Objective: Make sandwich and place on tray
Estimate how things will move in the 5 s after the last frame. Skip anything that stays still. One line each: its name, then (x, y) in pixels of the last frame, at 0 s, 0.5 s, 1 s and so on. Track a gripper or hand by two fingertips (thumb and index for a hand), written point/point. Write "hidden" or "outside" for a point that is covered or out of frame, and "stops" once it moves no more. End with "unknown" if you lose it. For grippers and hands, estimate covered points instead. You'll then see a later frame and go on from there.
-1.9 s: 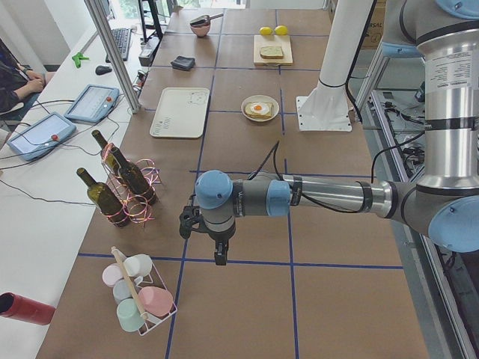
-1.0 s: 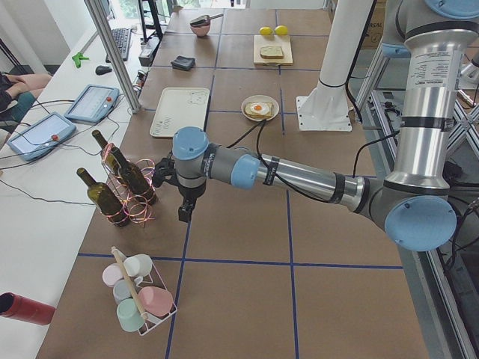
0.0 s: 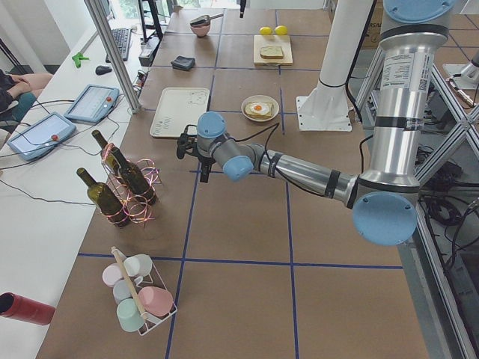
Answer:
left gripper: (204, 182)/(205, 180) (215, 170)/(216, 168) (224, 158)/(225, 156) (231, 150)/(232, 148) (235, 146)/(237, 145) stops
right gripper: (241, 18)/(242, 16) (245, 26)/(247, 25) (254, 37)/(256, 35) (261, 44)/(263, 42) (266, 47)/(267, 45) (269, 50)/(270, 46) stops

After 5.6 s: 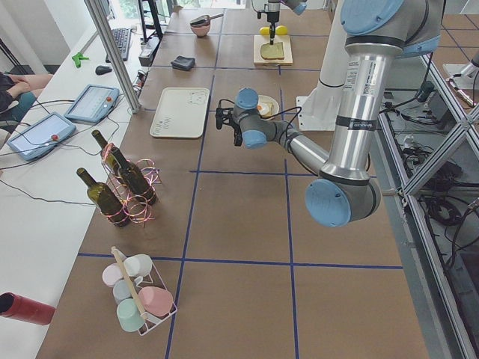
plain bread slice: (272, 51) (260, 52) (248, 54) (244, 64) (253, 90) (256, 98) (256, 102) stops
left gripper: (237, 146)/(238, 144) (239, 141)/(240, 139) (241, 136)/(243, 134) (243, 135)/(244, 133) (244, 134)/(245, 132) (245, 133)/(247, 131) (247, 132)/(248, 130) (252, 129)/(254, 126) (260, 126)/(261, 122) (261, 124)/(262, 120) (261, 120)/(261, 116)
right gripper: (272, 46)/(272, 43) (260, 47)/(260, 44) (248, 48)/(248, 45) (245, 58)/(245, 55) (253, 83)/(253, 80) (255, 90)/(256, 86) (255, 92)/(256, 88) (248, 82)/(250, 79) (237, 68)/(242, 64) (237, 63)/(241, 60) (237, 59)/(240, 55)
human hand on the left: (25, 83)/(30, 88) (25, 83)/(30, 88) (25, 83)/(30, 88) (25, 83)/(30, 88) (25, 83)/(30, 88) (25, 83)/(30, 88) (25, 83)/(30, 88) (26, 83)/(30, 88) (26, 83)/(31, 88) (32, 84)/(36, 90) (35, 89)/(38, 94)
human hand on the right: (21, 80)/(28, 82) (21, 80)/(28, 82) (21, 80)/(28, 82) (21, 80)/(28, 82) (21, 80)/(28, 82) (21, 80)/(28, 82) (21, 80)/(28, 82) (22, 80)/(28, 82) (23, 80)/(30, 82) (29, 81)/(36, 84) (34, 86)/(40, 88)

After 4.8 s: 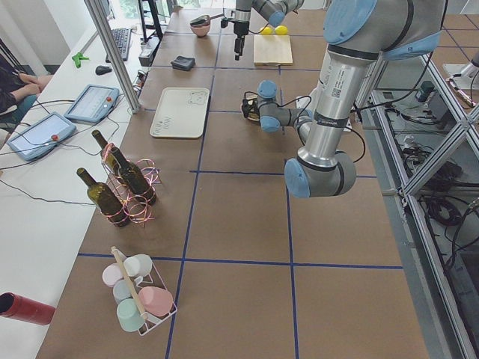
plain bread slice: (258, 105) (257, 99) (241, 93) (224, 88) (208, 93) (192, 99) (176, 105) stops
round white plate: (260, 108) (258, 102) (243, 96) (226, 91) (211, 96) (195, 102) (179, 108) stops
bread slice with fried egg: (259, 109) (258, 103) (242, 98) (226, 92) (210, 98) (195, 104) (179, 111) stops
left gripper: (261, 123)/(262, 119) (260, 117)/(261, 113) (247, 110)/(248, 106) (233, 103)/(234, 99) (219, 108)/(220, 104) (206, 113)/(206, 109) (192, 118)/(192, 114) (195, 123)/(196, 121) (197, 129)/(200, 127) (195, 140)/(198, 140) (192, 164)/(196, 164)
right gripper: (237, 61)/(240, 57) (237, 57)/(240, 53) (242, 48)/(244, 45) (248, 38)/(248, 35) (248, 36)/(249, 34) (248, 35)/(249, 32) (248, 33)/(249, 31) (247, 32)/(249, 30) (247, 31)/(249, 29) (247, 23)/(249, 21) (246, 17)/(249, 15)
human hand on the left: (35, 85)/(40, 91) (35, 96)/(36, 100) outside outside outside outside outside outside outside outside outside
human hand on the right: (33, 82)/(40, 85) (35, 92)/(41, 93) stops

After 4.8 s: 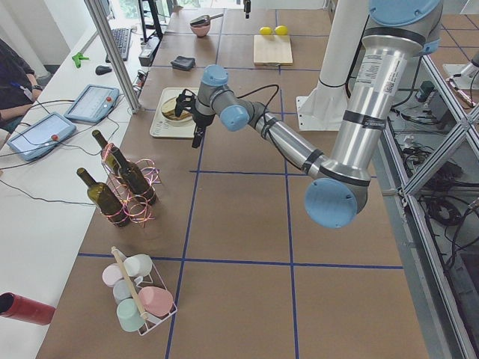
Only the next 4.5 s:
left gripper: (194, 147)/(198, 147) (190, 188)/(194, 189) (187, 226)/(192, 228) (199, 243)/(204, 244) (211, 259)/(216, 259) (215, 265)/(221, 266) stops
human hand on the left: outside outside outside outside (43, 76)/(44, 82) (48, 75)/(50, 81) (56, 73)/(59, 78) stops
human hand on the right: (34, 93)/(40, 94) (34, 91)/(40, 93) (36, 88)/(42, 90) (60, 61)/(66, 61) (84, 35)/(90, 33) (94, 25)/(100, 23) (94, 25)/(100, 23) (92, 30)/(99, 28) (90, 36)/(97, 33) (88, 41)/(96, 38)

